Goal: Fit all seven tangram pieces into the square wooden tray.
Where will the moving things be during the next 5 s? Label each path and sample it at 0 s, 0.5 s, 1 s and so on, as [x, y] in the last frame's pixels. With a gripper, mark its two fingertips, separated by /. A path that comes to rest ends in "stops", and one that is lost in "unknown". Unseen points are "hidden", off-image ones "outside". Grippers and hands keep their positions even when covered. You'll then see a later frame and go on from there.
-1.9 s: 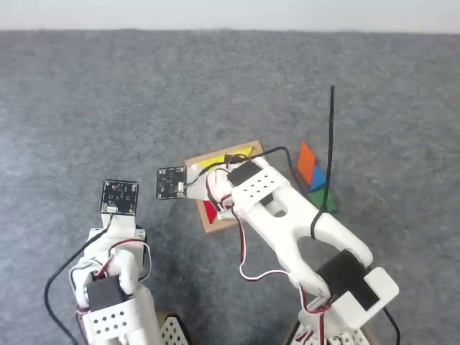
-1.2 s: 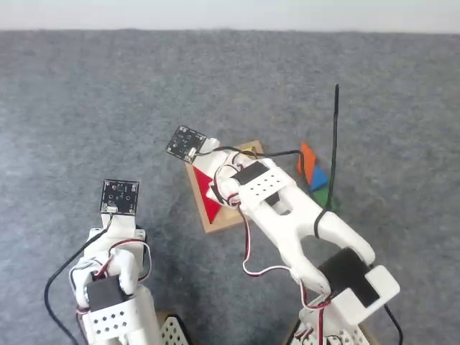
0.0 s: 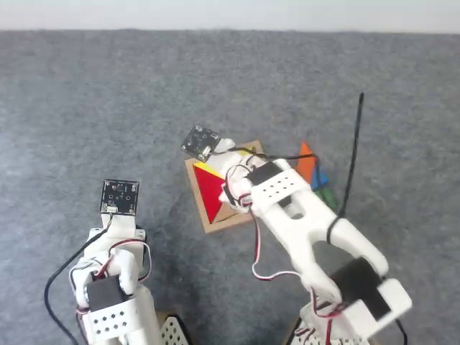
green square piece: [323, 201] hidden hidden hidden hidden hidden hidden [287, 180] [287, 180] [287, 180] hidden
orange parallelogram piece: [306, 162] hidden hidden hidden hidden hidden hidden [305, 166] [306, 162] [306, 154] [305, 148]
right gripper: [257, 191]/[252, 196] [280, 187]/[274, 192] [303, 183]/[297, 187] [317, 188]/[310, 192] [325, 198]/[318, 202] [328, 201]/[321, 204] [328, 197]/[321, 201] [328, 194]/[321, 197] [312, 186]/[304, 190] [299, 181]/[290, 185] [299, 179]/[285, 186]

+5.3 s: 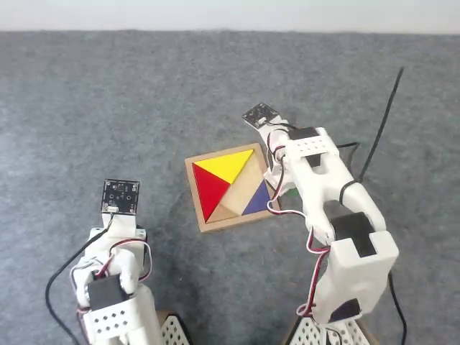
green square piece: [288, 186] hidden hidden hidden [236, 198] stops
right gripper: [300, 178]/[281, 190] [279, 184]/[261, 196] [259, 189]/[241, 201] [250, 189]/[234, 201] [260, 181]/[246, 190] [255, 190]/[245, 197] [281, 181]/[274, 186] [308, 171]/[301, 176] [316, 173]/[309, 177] [324, 174]/[317, 178] [327, 172]/[320, 176]

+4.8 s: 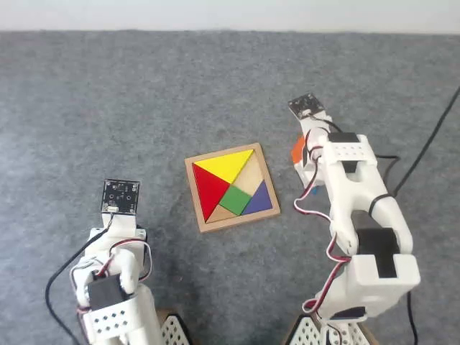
small blue triangle piece: [318, 183] [318, 184] [318, 186] [318, 192] [318, 206] [317, 211] [315, 210] [313, 208] stops
right gripper: [328, 171]/[321, 175] [327, 173]/[320, 177] [328, 175]/[321, 179] [328, 178]/[321, 181] [328, 189]/[322, 193] [330, 198]/[324, 203] [333, 205]/[327, 210] [337, 208]/[331, 213] [343, 192]/[337, 197] [358, 188]/[351, 188] [347, 192]/[340, 190]

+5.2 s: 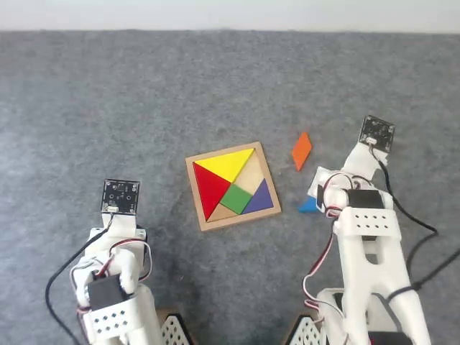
right gripper: [340, 195]/[333, 192] [321, 204]/[314, 201] [321, 199]/[305, 193] [323, 207]/[301, 198] [324, 217]/[300, 204] [321, 223]/[298, 207] [320, 215]/[301, 203] [329, 203]/[313, 191] [337, 195]/[322, 184] [341, 196]/[327, 184] [322, 201]/[306, 189]

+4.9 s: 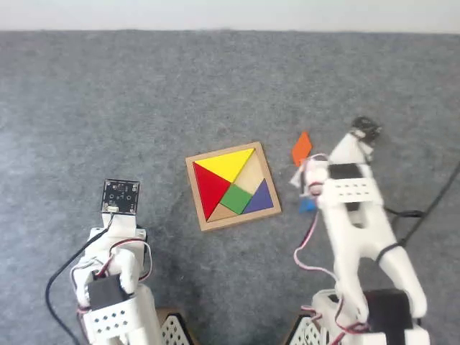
right gripper: [323, 199]/[308, 188] [317, 209]/[298, 196] [326, 216]/[306, 196] [324, 211]/[305, 195] [325, 203]/[306, 189] [324, 200]/[305, 187] [324, 201]/[304, 190] [323, 201]/[300, 190] [318, 201]/[294, 193] [315, 201]/[288, 196] [317, 202]/[292, 198]

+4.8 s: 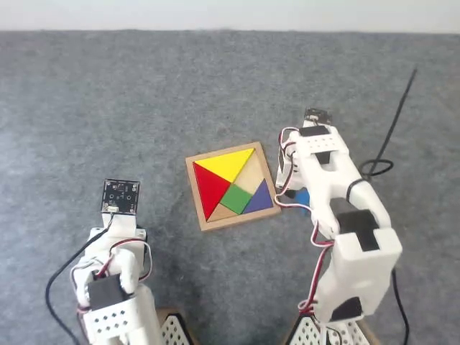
small blue triangle piece: [305, 200] [308, 200] [310, 200] [315, 200] [294, 189] [261, 176] [250, 177] [247, 181] stops
right gripper: [316, 202]/[290, 198] [319, 202]/[295, 198] [320, 200]/[298, 196] [325, 199]/[304, 198] [303, 187]/[282, 190] [269, 173]/[249, 180] [257, 176]/[239, 184] [255, 176]/[235, 184] [256, 174]/[235, 181] [257, 173]/[237, 180] [255, 175]/[235, 183]

